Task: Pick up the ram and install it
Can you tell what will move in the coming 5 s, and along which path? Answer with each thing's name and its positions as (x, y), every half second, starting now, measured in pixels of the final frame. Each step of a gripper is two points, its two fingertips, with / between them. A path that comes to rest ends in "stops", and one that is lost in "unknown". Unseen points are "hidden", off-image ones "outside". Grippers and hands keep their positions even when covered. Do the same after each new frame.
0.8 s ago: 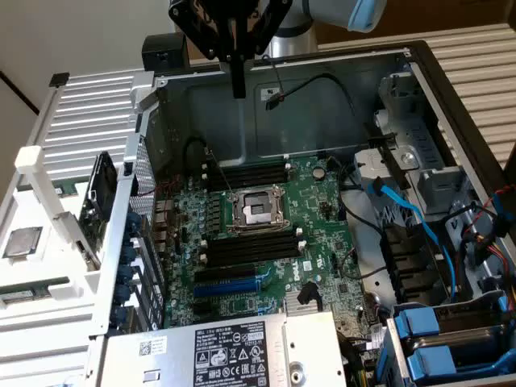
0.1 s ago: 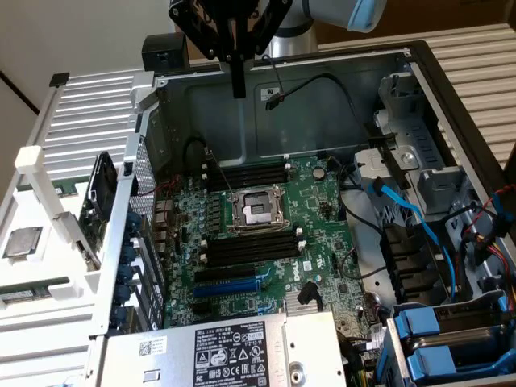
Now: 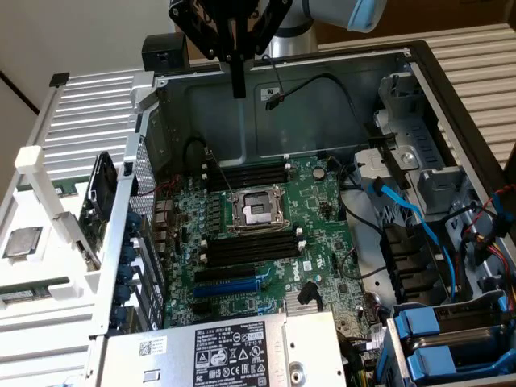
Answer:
black two-finger gripper: (237, 98)/(243, 97) (237, 98)/(243, 97) (230, 96)/(236, 95) (218, 93)/(224, 92) (213, 93)/(219, 92) (205, 94)/(211, 93) (191, 96)/(196, 95) (173, 98)/(180, 97) (147, 101)/(153, 100) (125, 103)/(131, 103) (111, 106)/(117, 105)

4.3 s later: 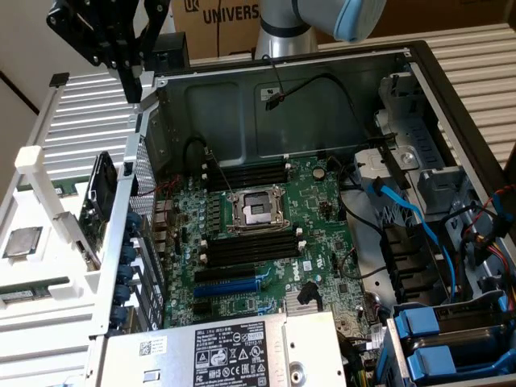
black two-finger gripper: (131, 102)/(137, 102) (116, 105)/(123, 104) (102, 107)/(109, 106) (88, 109)/(95, 108) (74, 112)/(81, 111) (66, 113)/(73, 112) (59, 115)/(66, 113) (47, 117)/(54, 115) (31, 119)/(38, 117) (15, 121)/(23, 119) outside

